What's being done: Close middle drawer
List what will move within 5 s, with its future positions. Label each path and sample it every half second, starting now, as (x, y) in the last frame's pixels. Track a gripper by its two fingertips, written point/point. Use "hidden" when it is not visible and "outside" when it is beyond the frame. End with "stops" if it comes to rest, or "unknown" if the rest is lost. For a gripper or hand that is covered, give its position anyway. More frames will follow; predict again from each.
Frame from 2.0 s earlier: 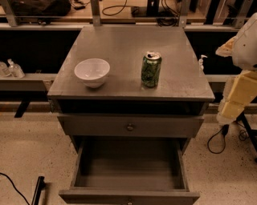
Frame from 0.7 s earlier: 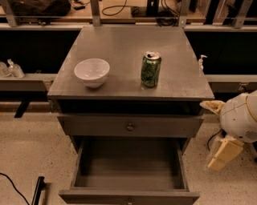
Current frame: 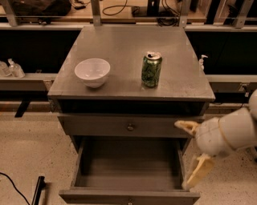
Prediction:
robot gripper: (175, 124)/(186, 187) (164, 132)/(171, 192) (161, 148)/(165, 199) (160, 165)/(162, 203) (156, 179)/(157, 203) (151, 193)/(152, 202) (150, 203)/(150, 203) (150, 203)/(150, 203) (147, 203)/(147, 203) (145, 199)/(145, 202) (145, 197)/(145, 200)

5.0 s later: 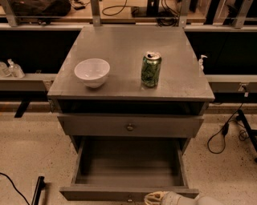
gray drawer with round knob: (130, 170) (130, 165) (130, 165) (130, 165) (130, 163) (130, 160) (130, 159) (130, 157) (130, 154) (130, 153) (130, 151)
robot gripper: (145, 197)/(145, 200) (146, 193)/(145, 195) (145, 193)/(145, 195) (144, 191)/(143, 194) (144, 189)/(143, 191) (146, 186)/(144, 188) (146, 185)/(145, 187) (146, 180)/(145, 183) (144, 177)/(143, 179) (144, 175)/(143, 177) (143, 172)/(142, 175)

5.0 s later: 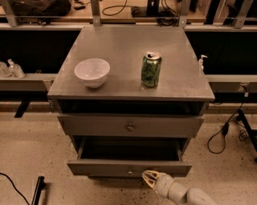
gray drawer with round knob: (130, 151) (130, 148) (130, 147) (130, 145) (130, 144) (130, 143) (130, 141) (130, 140) stops
robot gripper: (143, 172)/(142, 175) (141, 170)/(139, 172) (141, 168)/(140, 170) (140, 167)/(139, 169) (140, 166)/(139, 168) (140, 164)/(139, 167) (141, 163)/(139, 166) stops

